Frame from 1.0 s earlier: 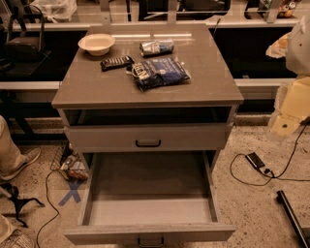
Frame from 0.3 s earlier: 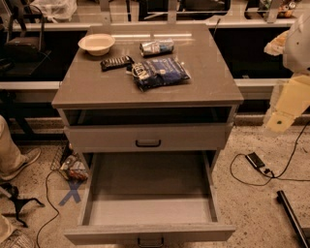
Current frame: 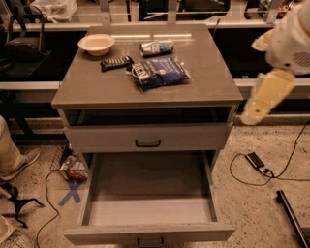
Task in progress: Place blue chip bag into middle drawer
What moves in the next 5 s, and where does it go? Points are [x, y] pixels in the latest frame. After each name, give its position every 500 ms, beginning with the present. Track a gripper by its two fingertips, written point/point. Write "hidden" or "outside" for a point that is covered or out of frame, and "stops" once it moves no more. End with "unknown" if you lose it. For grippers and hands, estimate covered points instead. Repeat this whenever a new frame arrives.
blue chip bag: [159, 73] [159, 73] [159, 73] [159, 73] [159, 73] [159, 73] [159, 73] [159, 72] [158, 67] [167, 65] [183, 73]
robot gripper with yellow fingers: [248, 122]/[246, 109] [219, 111]/[218, 100] [185, 102]/[185, 91] [184, 101]/[185, 90] [180, 97]/[180, 86] [174, 91]/[174, 81] [168, 86]/[168, 76] [163, 81]/[163, 73] [163, 75]/[162, 71] [173, 69]/[172, 65] [190, 77]/[188, 74]

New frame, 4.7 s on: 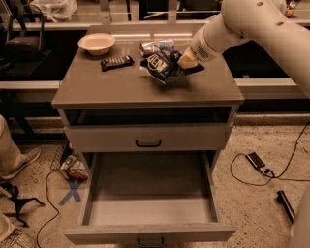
blue chip bag: [171, 65] [188, 78] [205, 99] [218, 126] [220, 138] [216, 147] [205, 166] [188, 178] [171, 186] [166, 194] [167, 208]
robot gripper with yellow fingers: [178, 68]/[177, 65] [195, 82]/[194, 78] [212, 105]/[210, 100] [224, 132]/[222, 127] [225, 142]/[223, 138] [221, 151]/[219, 147] [210, 170]/[209, 167] [193, 182]/[191, 178] [176, 190]/[175, 186] [167, 192]/[166, 187] [153, 193]/[154, 183]

